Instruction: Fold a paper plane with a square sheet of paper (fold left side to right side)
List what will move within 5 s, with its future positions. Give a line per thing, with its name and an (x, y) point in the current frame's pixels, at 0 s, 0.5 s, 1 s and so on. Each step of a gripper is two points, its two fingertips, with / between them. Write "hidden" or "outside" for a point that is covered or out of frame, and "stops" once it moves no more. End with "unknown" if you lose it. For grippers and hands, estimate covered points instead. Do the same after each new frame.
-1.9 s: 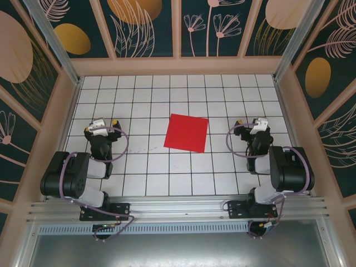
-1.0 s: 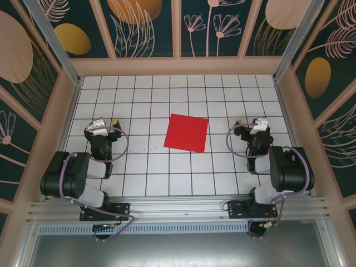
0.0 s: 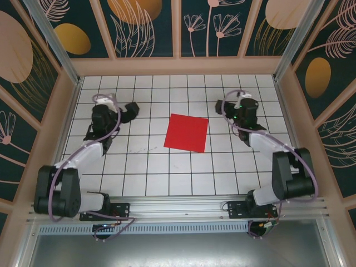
red square paper sheet: (186, 133) (186, 133) (186, 133) (186, 133) (185, 132) (184, 130) (187, 121) (182, 116) (182, 113) (186, 122) (184, 137)
robot's left gripper: (121, 109)/(135, 104) (164, 127)/(174, 124) (170, 134)/(180, 131) (170, 134)/(179, 131) (170, 134)/(179, 131) (168, 130)/(177, 128) (153, 114)/(161, 113) (161, 109)/(165, 114) (166, 111)/(166, 112) (171, 123)/(171, 123) (170, 135)/(170, 135)
robot's right gripper: (220, 102)/(237, 106) (198, 115)/(215, 117) (195, 119)/(212, 121) (192, 122)/(208, 123) (187, 126)/(201, 126) (187, 129)/(193, 129) (189, 117)/(192, 116) (182, 116)/(183, 114) (190, 107)/(194, 104) (206, 105)/(219, 104) (205, 118)/(210, 119)

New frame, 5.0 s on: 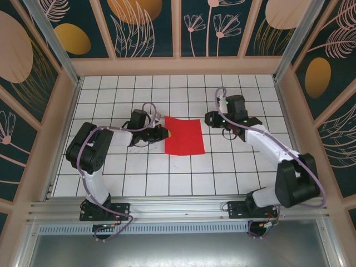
red square paper sheet: (184, 137) (184, 137) (185, 137) (191, 136) (192, 136) stops
robot's left gripper: (170, 135)/(170, 135) (169, 136)/(170, 136) (170, 133)/(173, 132) (179, 130)/(185, 127) (185, 132)/(189, 130) (185, 131)/(188, 130) (185, 131)/(188, 129) (175, 127)/(183, 126) (181, 131)/(190, 130) stops
robot's right gripper: (206, 117)/(211, 118) (199, 132)/(201, 132) (198, 136)/(200, 136) (197, 135)/(200, 136) (196, 125)/(204, 127) (191, 126)/(196, 128) (193, 130)/(193, 130) (200, 131)/(201, 131) (202, 132)/(203, 132) (201, 131)/(207, 132) (212, 121)/(225, 126)

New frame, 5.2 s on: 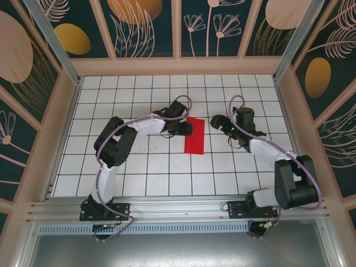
robot's right gripper: (213, 120)/(226, 127) (212, 119)/(225, 125) (212, 119)/(225, 125) (212, 119)/(224, 126) (212, 119)/(224, 126) (211, 120)/(223, 126) (211, 120)/(223, 127) (207, 130)/(211, 132) (200, 134)/(202, 135) stops

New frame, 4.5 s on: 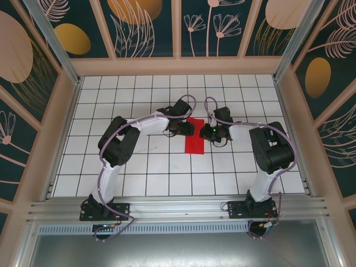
robot's left gripper: (182, 132)/(191, 133) (184, 126)/(193, 127) (192, 131)/(197, 131) (189, 135)/(192, 135) (184, 134)/(186, 134) (190, 131)/(192, 131) (190, 136)/(192, 136) (190, 137)/(192, 137) stops
robot's right gripper: (200, 135)/(202, 136) (200, 135)/(202, 136) (200, 135)/(202, 136) (200, 136)/(202, 136) (200, 136)/(202, 136) (200, 135)/(202, 136) (200, 135)/(202, 136) (199, 135)/(201, 135) (195, 130)/(197, 131) stops

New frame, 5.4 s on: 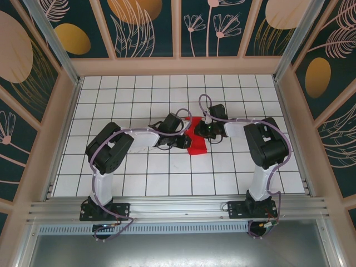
robot's left gripper: (188, 144)/(190, 144) (187, 150)/(189, 151) (188, 142)/(190, 143) (191, 149)/(193, 149) (191, 152)/(193, 152) (188, 152)/(190, 153) (191, 131)/(192, 131) (188, 134)/(190, 134) (188, 134)/(190, 135) (188, 134)/(190, 134) (189, 131)/(191, 131)
robot's right gripper: (195, 133)/(196, 133) (195, 133)/(196, 133) (195, 133)/(196, 133) (195, 133)/(196, 133) (195, 133)/(196, 133) (195, 133)/(196, 133) (195, 133)/(196, 133) (195, 133)/(196, 133) (195, 127)/(200, 128) (196, 145)/(199, 146) (196, 147)/(199, 148)

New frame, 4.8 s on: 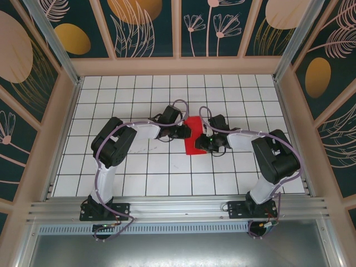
robot's left gripper: (188, 134)/(190, 134) (188, 131)/(190, 131) (188, 130)/(189, 130) (183, 118)/(185, 118) (177, 112)/(179, 112) (166, 115)/(170, 114) (174, 129)/(179, 128) (185, 133)/(190, 132) (186, 137)/(190, 136) stops
robot's right gripper: (196, 147)/(199, 148) (196, 147)/(199, 148) (196, 147)/(199, 147) (196, 146)/(199, 147) (195, 146)/(199, 147) (196, 139)/(204, 141) (204, 121)/(219, 127) (203, 128)/(218, 134) (201, 127)/(215, 133) (201, 133)/(213, 139) (199, 137)/(209, 142)

